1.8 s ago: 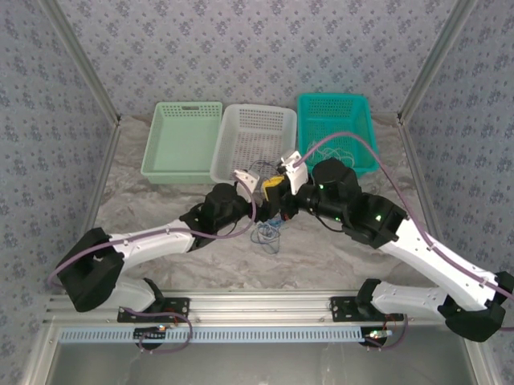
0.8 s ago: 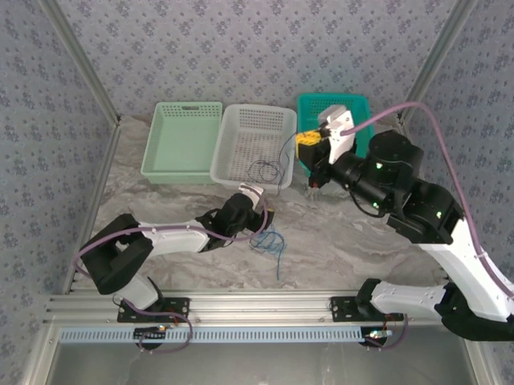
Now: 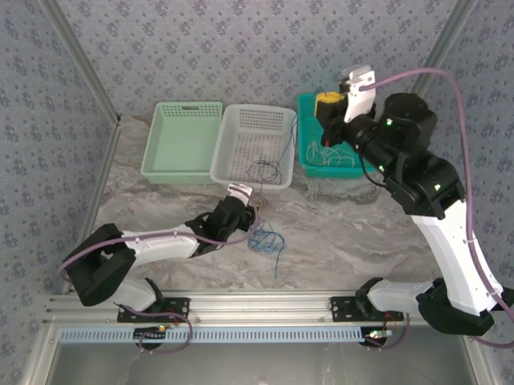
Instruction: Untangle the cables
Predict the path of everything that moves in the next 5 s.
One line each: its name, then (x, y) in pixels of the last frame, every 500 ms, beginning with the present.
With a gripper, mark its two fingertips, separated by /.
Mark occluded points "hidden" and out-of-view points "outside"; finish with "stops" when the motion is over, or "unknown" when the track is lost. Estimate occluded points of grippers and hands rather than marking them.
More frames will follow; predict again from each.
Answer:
dark purple cable: (277, 159) (276, 142) (276, 125) (274, 109) (267, 117) (267, 123) (267, 118) (266, 133) (266, 151) (266, 156) (266, 157)
robot's left gripper: (240, 200)/(253, 205) (241, 184)/(245, 185) (237, 167)/(245, 171) (227, 177)/(244, 182) (233, 177)/(253, 187) (268, 166)/(285, 178) (260, 146)/(281, 155) (218, 158)/(247, 162) (200, 168)/(231, 171) (208, 192)/(236, 199) (237, 214)/(254, 227)
robot's right gripper: (319, 99)/(319, 99) (314, 84)/(315, 84) (289, 84)/(290, 84) (295, 47)/(295, 47) (275, 64)/(275, 64) (280, 70)/(280, 70) (280, 61)/(280, 61) (273, 85)/(273, 85) (263, 113)/(285, 109) (275, 183)/(293, 177) (277, 228)/(291, 225)

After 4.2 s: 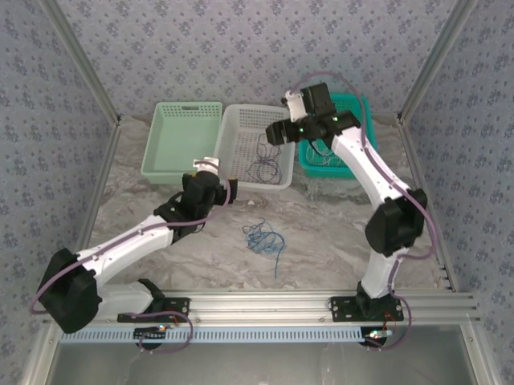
dark purple cable: (259, 234) (259, 234) (259, 234) (259, 232) (259, 228) (258, 224) (258, 222) stops
robot's left gripper: (199, 176)/(230, 179) (221, 200)/(244, 210) (242, 220)/(257, 233) (249, 222)/(258, 230) (255, 222)/(255, 222) (252, 209)/(252, 209) (255, 209)/(255, 209) (259, 208)/(259, 208) stops
robot's right gripper: (269, 134)/(290, 129) (279, 214)/(295, 210) (280, 239)/(294, 237) (276, 248)/(286, 246) (286, 249)/(288, 249) (295, 234)/(305, 233) (287, 223)/(311, 219) (269, 216)/(291, 211) (263, 214)/(285, 209) (263, 208)/(284, 204) (260, 204)/(279, 202)

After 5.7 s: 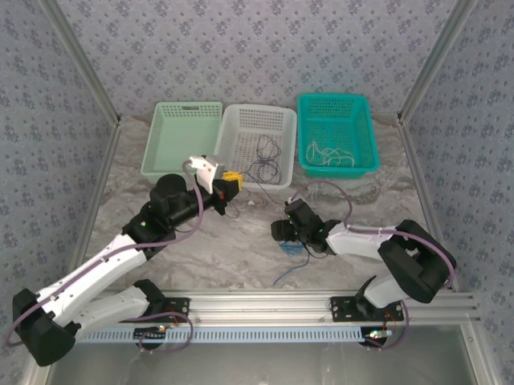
dark purple cable: (249, 194) (237, 156) (230, 140) (238, 139) (242, 143) (243, 151) (244, 157) stops
long blue cable: (291, 246) (294, 245) (301, 248) (301, 248) (301, 247) (302, 246) (303, 244) stops
thin blue cable: (292, 248) (295, 246) (300, 249) (300, 249) (300, 249) (301, 247) stops
robot's left gripper: (241, 176)/(241, 176) (232, 133)/(232, 133) (224, 117)/(224, 117) (236, 113)/(236, 113) (235, 129)/(252, 132) (252, 152)/(271, 164) (271, 199)/(281, 214) (282, 207)/(292, 220) (259, 201)/(275, 211) (267, 231)/(278, 245) (280, 261)/(288, 277)
robot's right gripper: (276, 228)/(295, 225) (279, 227)/(296, 226) (292, 226)/(297, 226) (286, 231)/(305, 230) (301, 224)/(322, 226) (303, 225)/(320, 226) (301, 220)/(313, 219) (305, 215)/(319, 216) (301, 245)/(313, 244) (308, 241)/(322, 241) (308, 235)/(327, 236)

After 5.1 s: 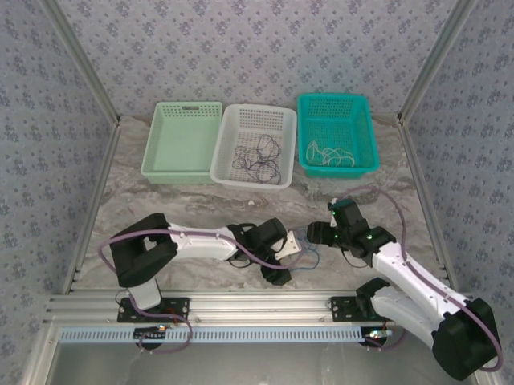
short blue cable: (302, 263) (303, 260) (301, 256) (298, 250) (282, 223) (260, 190) (261, 195) (270, 210) (272, 215) stops
robot's left gripper: (280, 262)/(288, 278) (283, 261)/(287, 270) (283, 265)/(283, 265) (287, 261)/(287, 261) (271, 240)/(271, 240) (234, 200)/(234, 200) (247, 216)/(247, 216) (252, 226)/(252, 226) (254, 227)/(254, 227) (255, 227)/(255, 227) (266, 229)/(266, 229)
robot's right gripper: (311, 232)/(330, 234) (309, 237)/(328, 239) (301, 238)/(320, 240) (288, 233)/(308, 233) (292, 226)/(312, 228) (292, 225)/(311, 228) (304, 190)/(322, 193) (281, 193)/(294, 189) (268, 209)/(276, 205) (273, 197)/(273, 196) (293, 173)/(293, 173)

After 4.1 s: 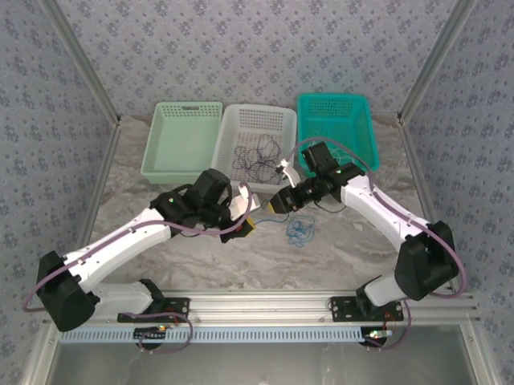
short blue cable: (272, 215) (273, 216) (273, 217) (255, 188) (214, 138) (192, 146) (189, 151) stops
long blue cable: (300, 231) (300, 231) (300, 231) (300, 231) (300, 231) (300, 231) (300, 231) (300, 231) (299, 228) (299, 220) (296, 219)
robot's left gripper: (254, 228)/(254, 228) (255, 227)/(255, 227) (270, 230)/(270, 230) (245, 206)/(245, 206) (214, 159)/(214, 160) (188, 152)/(190, 152) (182, 152)/(204, 153) (203, 171)/(229, 179) (212, 188)/(236, 196) (215, 188)/(239, 197) (253, 197)/(272, 211)
robot's right gripper: (269, 208)/(273, 206) (278, 191)/(278, 190) (296, 173)/(297, 173) (307, 158)/(327, 165) (310, 192)/(332, 195) (310, 208)/(331, 209) (305, 228)/(325, 228) (309, 222)/(326, 222) (311, 217)/(316, 216) (312, 209)/(313, 208) (305, 207)/(306, 207)

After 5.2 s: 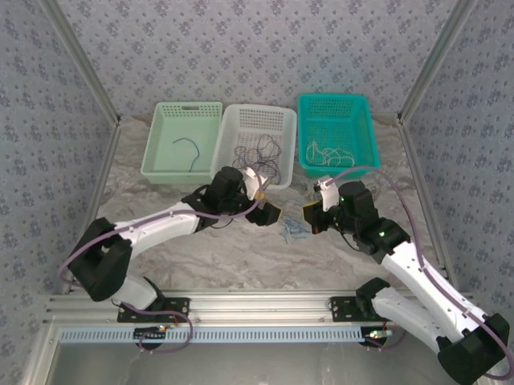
long blue cable: (294, 221) (290, 218) (285, 215) (282, 214) (283, 213) (277, 190) (251, 166) (231, 168) (211, 170) stops
thin blue cable: (296, 229) (293, 228) (291, 227) (289, 226) (290, 227) (296, 228) (305, 230) stops
robot's left gripper: (264, 197)/(280, 211) (280, 205)/(285, 209) (279, 198)/(280, 198) (281, 196)/(281, 196) (282, 195)/(282, 195) (266, 177)/(266, 177) (225, 151)/(225, 151) (195, 131)/(195, 131) (203, 136)/(203, 136) stops
robot's right gripper: (303, 208)/(303, 208) (302, 203)/(302, 203) (302, 206)/(314, 202) (287, 207)/(306, 201) (289, 202)/(310, 201) (290, 210)/(308, 209) (297, 222)/(311, 221) (302, 229)/(313, 228) (269, 216)/(290, 210) (233, 219)/(250, 210) (216, 215)/(230, 207)

